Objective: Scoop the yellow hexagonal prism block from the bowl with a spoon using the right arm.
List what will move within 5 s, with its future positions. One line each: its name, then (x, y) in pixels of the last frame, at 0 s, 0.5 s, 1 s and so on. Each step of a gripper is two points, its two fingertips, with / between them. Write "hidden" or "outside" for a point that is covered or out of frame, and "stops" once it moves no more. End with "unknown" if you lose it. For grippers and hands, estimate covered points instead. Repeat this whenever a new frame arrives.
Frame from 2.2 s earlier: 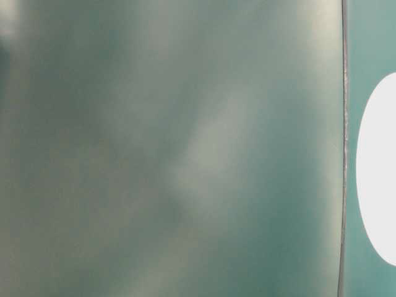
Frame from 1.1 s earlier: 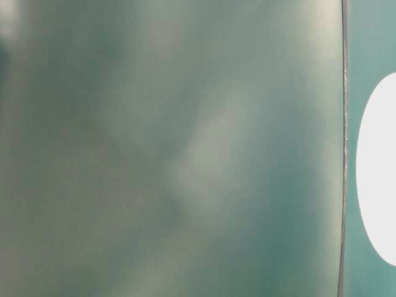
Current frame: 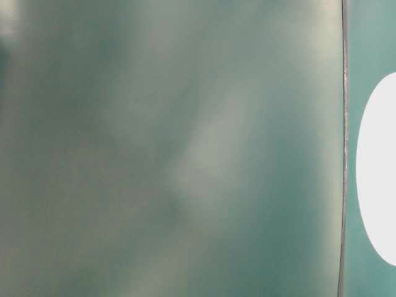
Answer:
red plastic spoon: hidden hidden hidden hidden hidden hidden (226, 43) (282, 19) hidden hidden hidden
black robot gripper: outside outside outside outside outside outside outside (136, 42)/(125, 50) (137, 44)/(126, 52) (177, 32)/(169, 43) (237, 46)/(229, 59)

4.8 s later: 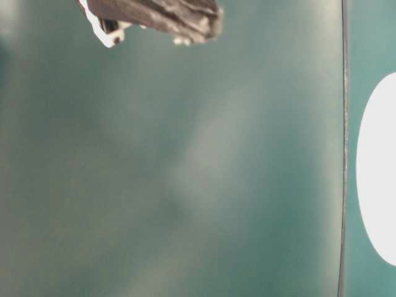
black robot gripper: (216, 19)/(209, 32) (266, 84)/(258, 96) (341, 112)/(334, 123) outside outside outside outside outside outside outside outside

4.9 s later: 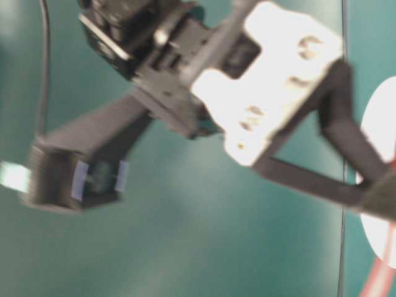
red plastic spoon: (387, 251) (262, 138) (243, 45) (287, 49) (316, 45) (316, 43) (325, 53) (335, 62) hidden hidden hidden
black robot gripper: outside (251, 168)/(241, 174) (256, 48)/(247, 54) (319, 33)/(311, 39) (343, 37)/(334, 43) (352, 31)/(343, 37) (370, 31)/(360, 37) (389, 33)/(381, 39) (395, 28)/(392, 34) (392, 15)/(385, 19) outside

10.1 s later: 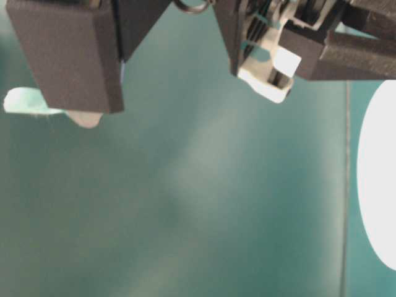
black robot gripper: outside outside outside outside outside (365, 5)/(366, 21) (365, 1)/(361, 6) (365, 0)/(358, 0) (367, 0)/(363, 2) (363, 20)/(360, 24) (355, 55)/(352, 60)

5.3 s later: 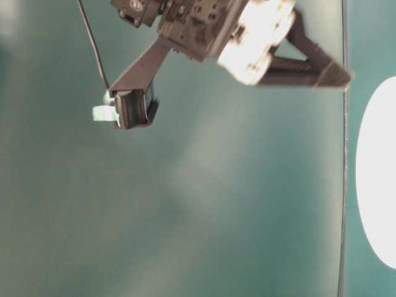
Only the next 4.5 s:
black robot gripper: (350, 76)/(346, 82) (375, 21)/(371, 26) outside outside outside outside outside outside outside outside

